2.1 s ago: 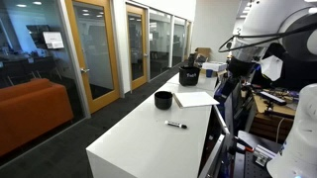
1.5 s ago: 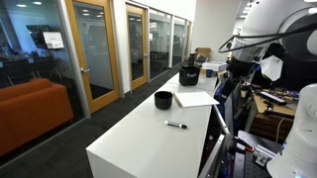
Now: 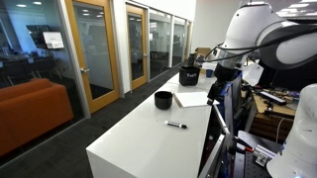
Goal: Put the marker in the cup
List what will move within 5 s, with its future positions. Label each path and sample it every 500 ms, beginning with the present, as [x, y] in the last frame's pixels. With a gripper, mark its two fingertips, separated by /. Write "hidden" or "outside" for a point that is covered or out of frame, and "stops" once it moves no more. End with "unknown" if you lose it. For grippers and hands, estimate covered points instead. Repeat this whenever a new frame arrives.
black and white marker: [176, 125] [176, 125] [176, 125] [176, 125] [176, 125] [176, 125] [176, 125] [176, 125] [174, 119] [174, 109] [175, 97]
gripper: [216, 94]/[210, 103] [205, 101]/[198, 109] [193, 104]/[187, 113] [186, 111]/[181, 121] [182, 116]/[177, 126] [181, 119]/[176, 130] [181, 121]/[177, 130] [178, 125]/[177, 128] [178, 123]/[177, 125] [175, 101]/[173, 103] [176, 95]/[175, 97]

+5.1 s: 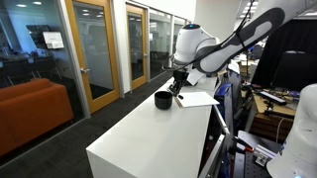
black and white marker: [175, 94] [173, 91] [172, 88] [169, 86] [162, 88] [158, 87] [158, 86] [160, 84] [162, 84] [165, 88] [165, 90]
gripper: [176, 94]/[175, 96] [172, 87]/[170, 89] [172, 85]/[170, 86] [171, 89]/[169, 90] [163, 89]/[161, 90] [161, 88]/[159, 89] [157, 86]/[155, 87] [157, 83]/[154, 84] [163, 84]/[160, 85] [168, 90]/[165, 91] [168, 91]/[165, 92]

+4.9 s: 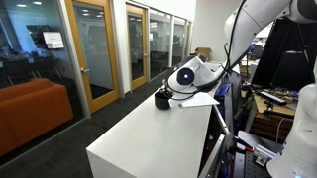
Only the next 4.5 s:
black and white marker: [165, 89] [165, 92] [164, 94] [163, 96] [163, 98] stops
gripper: [168, 90]/[165, 91] [167, 93]/[165, 94] [164, 92]/[162, 93] [166, 92]/[159, 96] [168, 90]/[156, 95] [169, 87]/[157, 92] [179, 96]/[167, 101] [197, 83]/[186, 90] [202, 89]/[194, 98] [202, 91]/[195, 99]

